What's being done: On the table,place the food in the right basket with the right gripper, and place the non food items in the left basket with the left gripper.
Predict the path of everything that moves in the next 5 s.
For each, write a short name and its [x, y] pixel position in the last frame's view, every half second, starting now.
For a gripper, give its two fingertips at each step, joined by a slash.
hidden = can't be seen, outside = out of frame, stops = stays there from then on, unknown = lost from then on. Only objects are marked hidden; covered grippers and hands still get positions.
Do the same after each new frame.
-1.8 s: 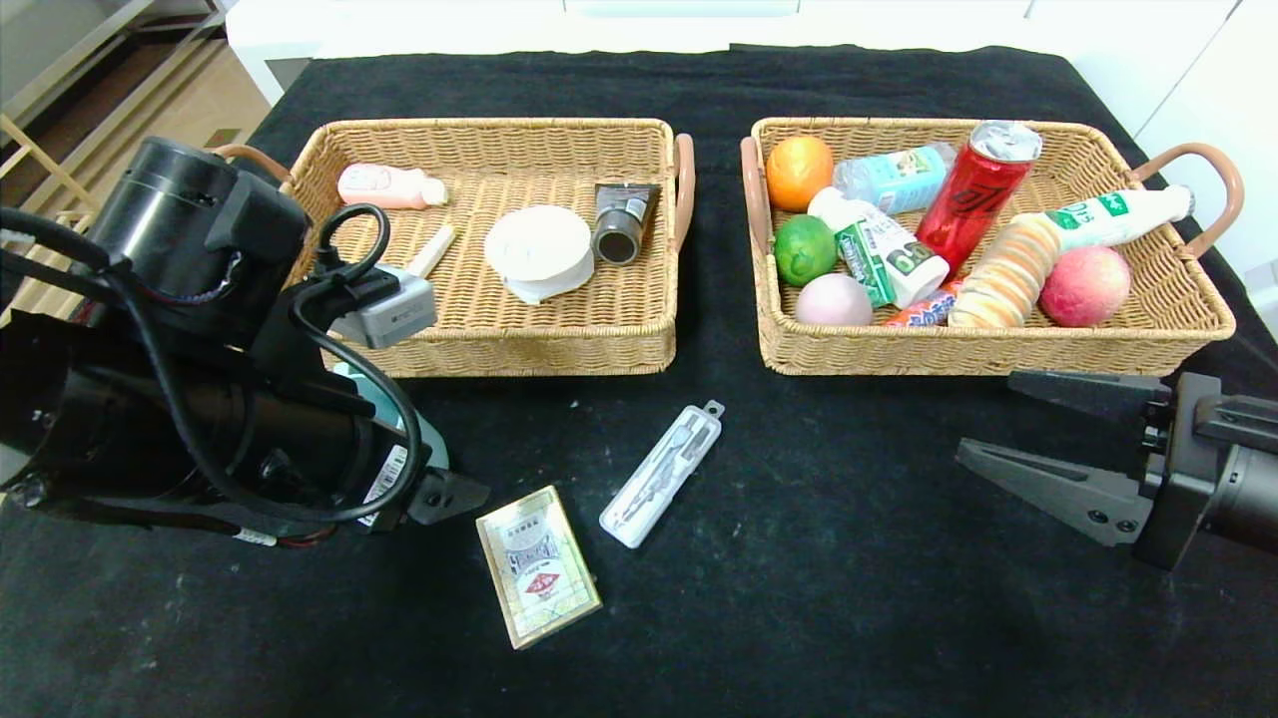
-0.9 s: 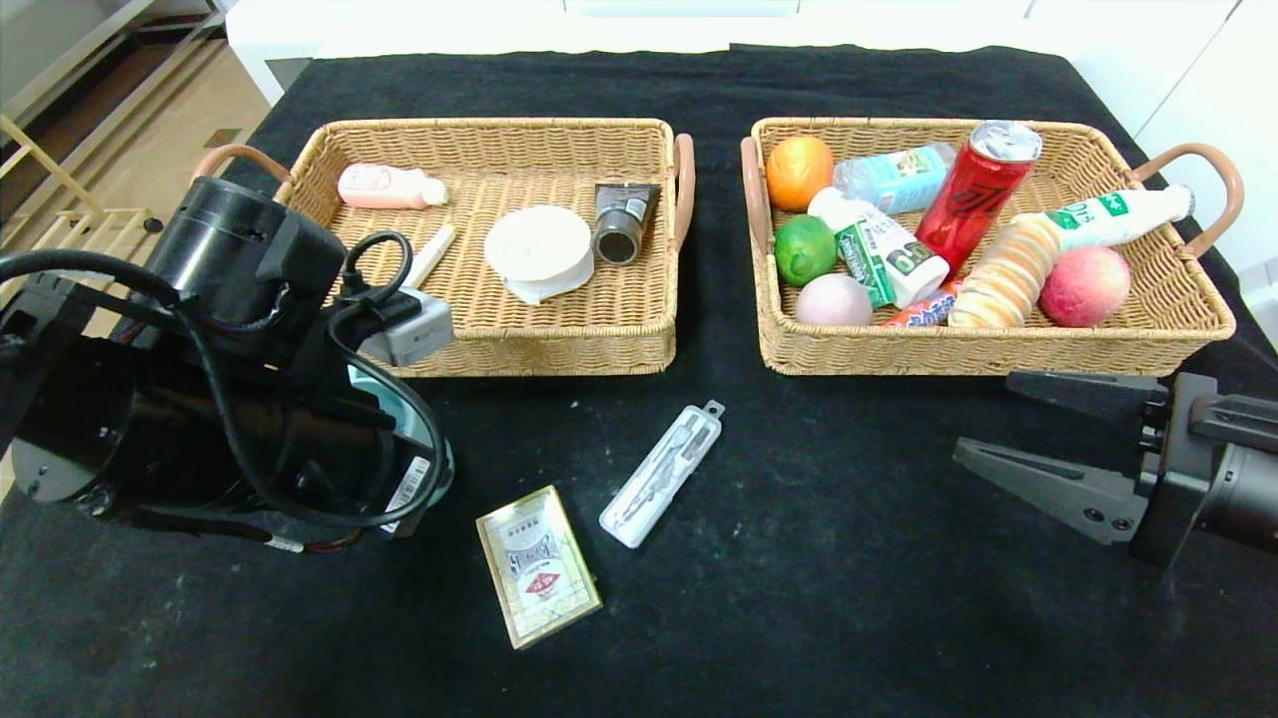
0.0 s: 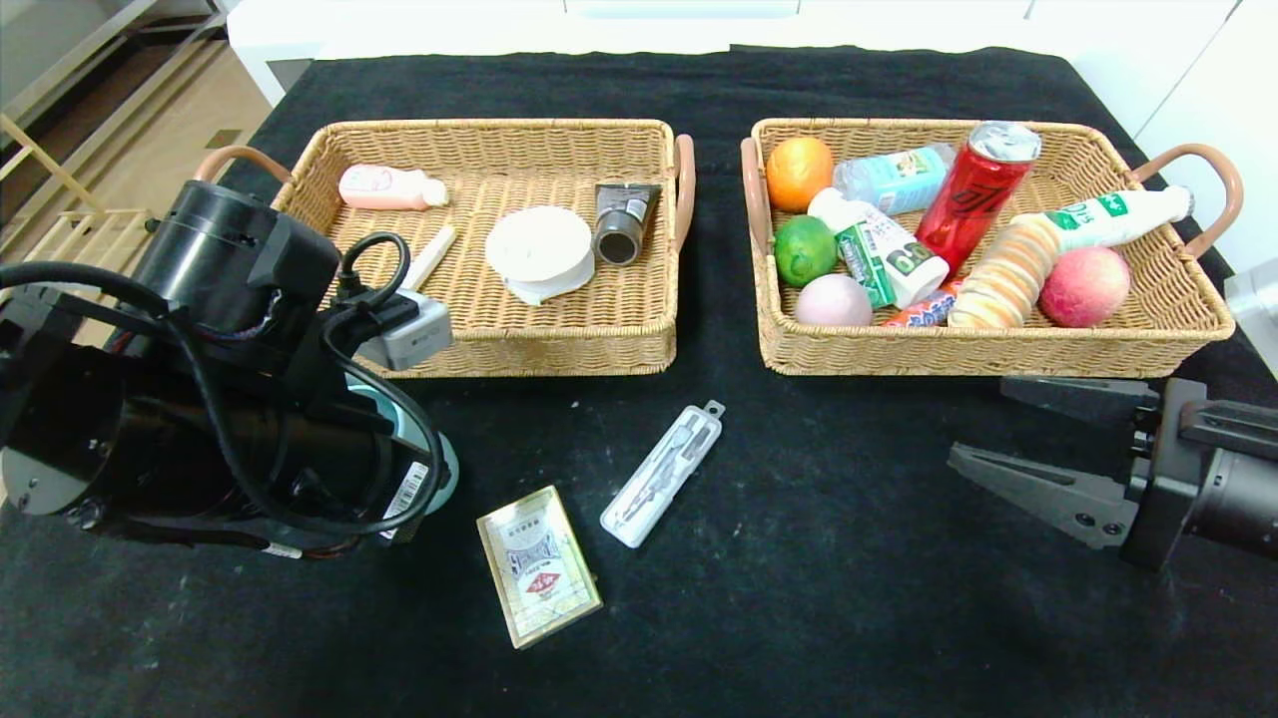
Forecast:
light blue cup: [397, 447] [375, 437] [353, 361] [333, 269] [358, 214] [395, 208] [422, 226] [438, 254] [431, 264] [421, 280] [419, 282]
robot's left gripper: [436, 477]/[446, 482] [416, 463]/[426, 468] [398, 373]/[410, 376] [385, 273]/[397, 274] [409, 214]/[421, 215] [442, 197]/[453, 198] [458, 200]/[471, 200] [433, 204]/[501, 207] [398, 222]/[490, 228] [321, 271]/[435, 280] [310, 354]/[441, 361]

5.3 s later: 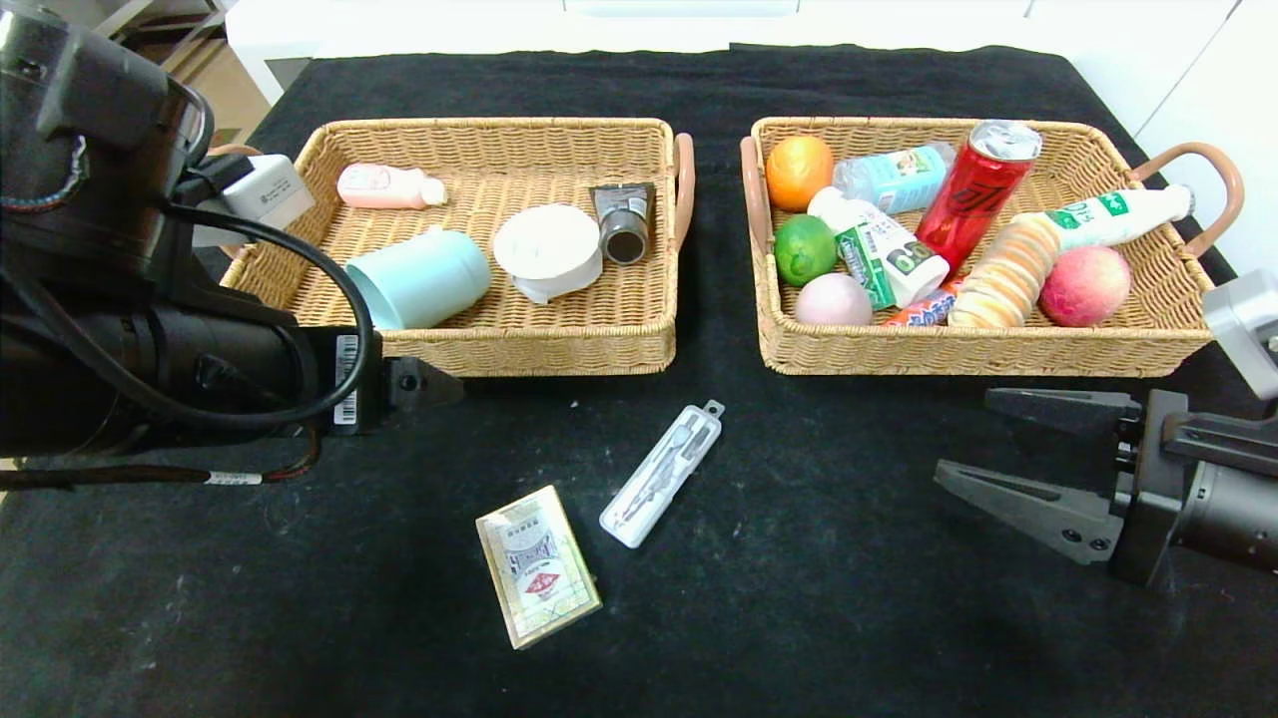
gold playing card box: [537, 566] [537, 566] [537, 566] [537, 566] [537, 566] [537, 567] [531, 574] [529, 575] [521, 586] [508, 492] [496, 398]
robot's left gripper: [323, 391]/[457, 389] [377, 469]/[512, 452] [431, 522]/[561, 508] [458, 541]/[584, 528] [469, 538]/[593, 525] [480, 542]/[585, 532] [496, 542]/[570, 535] [498, 542]/[570, 535] [488, 548]/[561, 542] [474, 506]/[549, 493] [442, 397]/[514, 369]

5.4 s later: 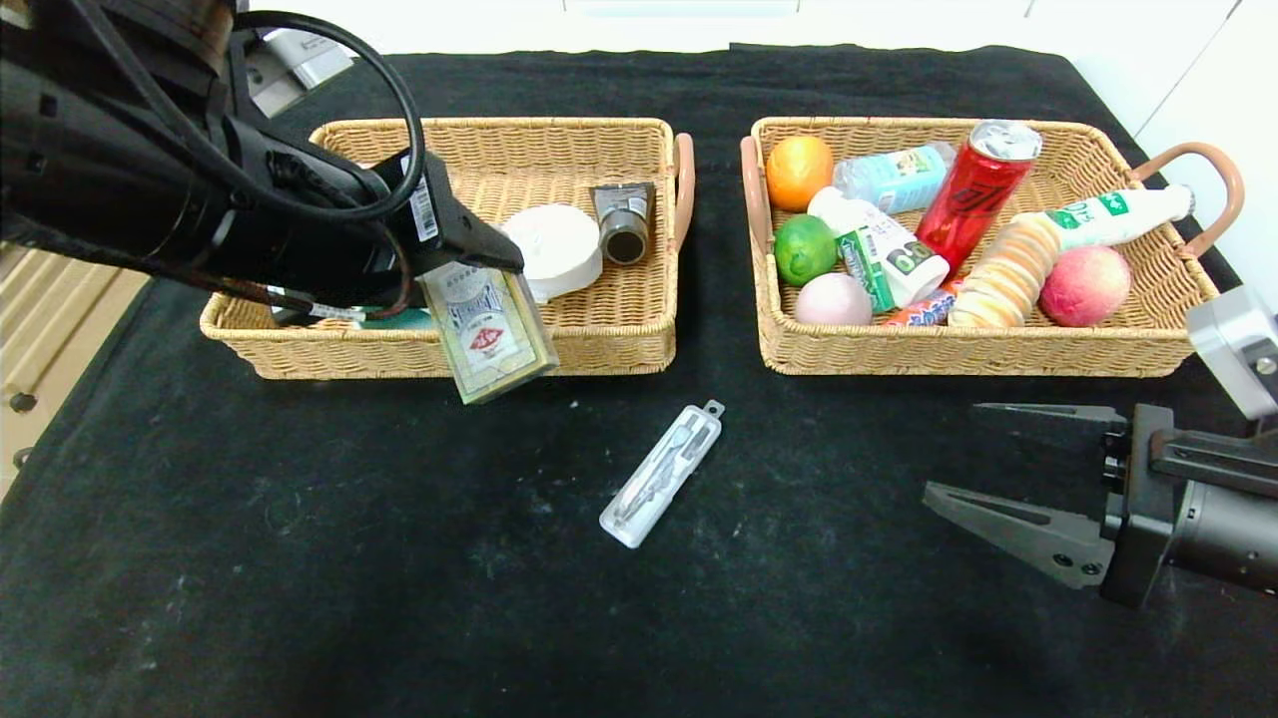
gold playing card box: [485, 323] [491, 260] [501, 209] [510, 208] [522, 253] stops
robot's left gripper: [445, 292]/[515, 261] [447, 212]/[510, 181] [456, 182]/[516, 159] [470, 176]/[529, 160] [460, 189]/[542, 169] [455, 199]/[552, 181] [507, 274]/[616, 283] [557, 374]/[667, 414] [574, 435]/[674, 495] [601, 443]/[696, 512] [619, 437]/[712, 503]
robot's right gripper: [938, 502]/[976, 422] [938, 503]/[975, 422] [938, 506]/[974, 424] [938, 505]/[975, 423] [939, 505]/[975, 423] [939, 505]/[976, 422] [943, 503]/[979, 420] [959, 492]/[995, 407] [965, 490]/[1000, 404] [973, 480]/[1008, 395] [976, 474]/[1012, 391]

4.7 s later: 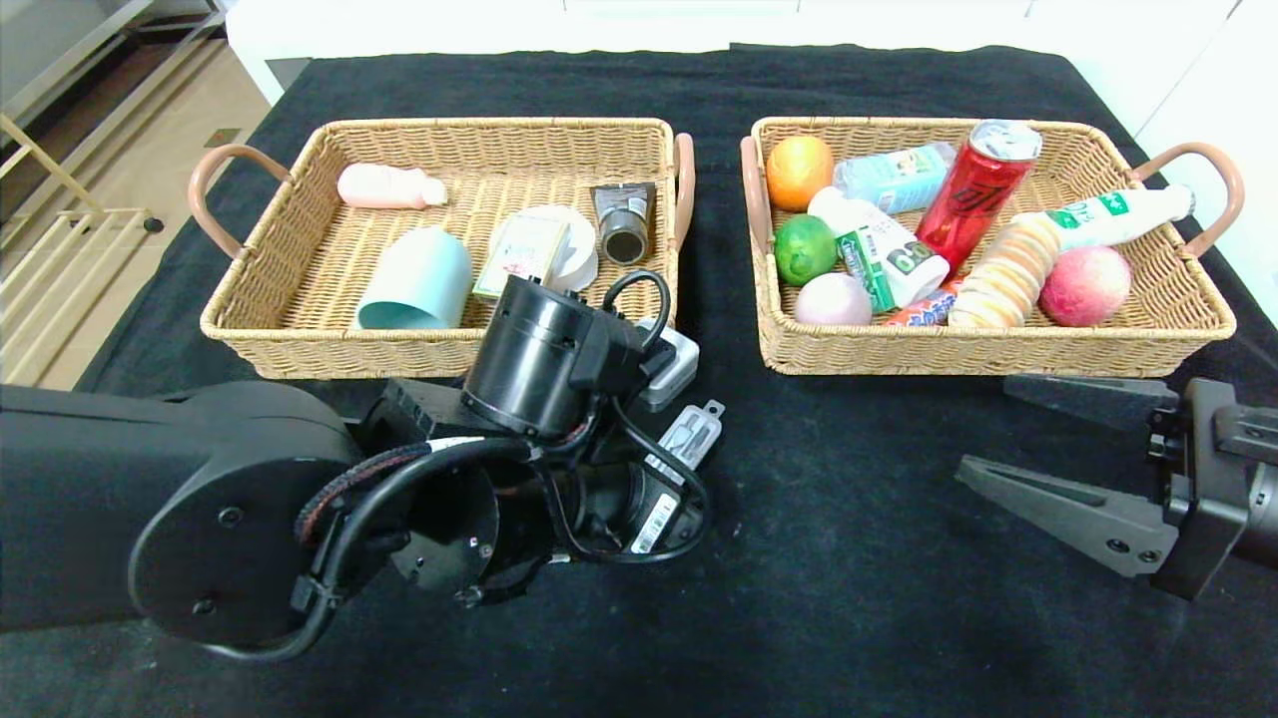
clear plastic compass case: [661, 475] [661, 473] [661, 472] [661, 471] [664, 468] [660, 457] [648, 436] [611, 361] [569, 278] [576, 242] [591, 213]
robot's left gripper: [611, 436]/[706, 504] [619, 440]/[712, 505] [638, 452]/[696, 492] [650, 464]/[682, 485] [655, 462]/[687, 483] [654, 463]/[685, 484] [637, 438]/[672, 458] [599, 375]/[638, 390] [543, 293]/[583, 303] [553, 251]/[593, 259] [575, 221]/[612, 227]

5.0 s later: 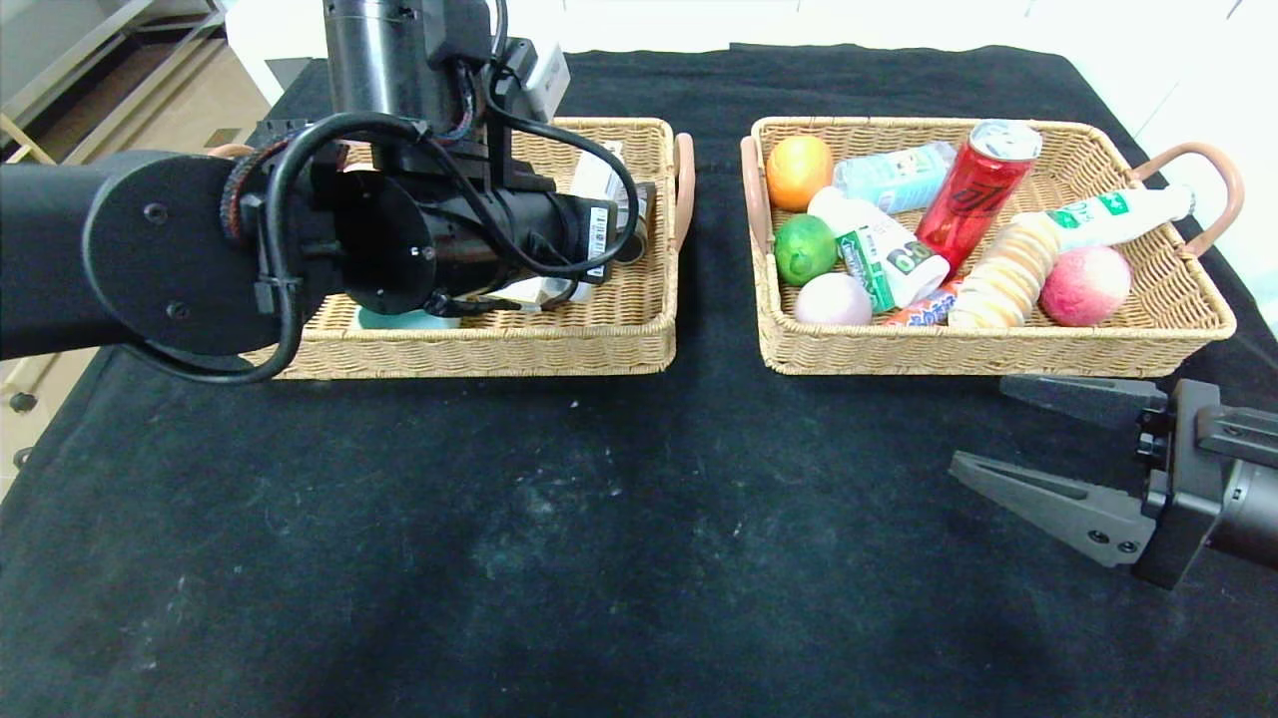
clear plastic compass case: [591, 213] [605, 239] [615, 264] [604, 274] stops
robot's left gripper: [575, 221]/[612, 227] [595, 223]/[630, 229] [586, 228]/[647, 237] [575, 233]/[661, 247] [547, 223]/[648, 239] [399, 205]/[530, 225] outside/[173, 274] outside outside outside outside
robot's right gripper: [966, 472]/[1005, 393] [971, 470]/[1010, 389] [973, 470]/[1011, 389] [973, 469]/[1011, 389] [972, 474]/[1009, 392] [1027, 444]/[1071, 370] [1256, 540]/outside outside outside outside outside

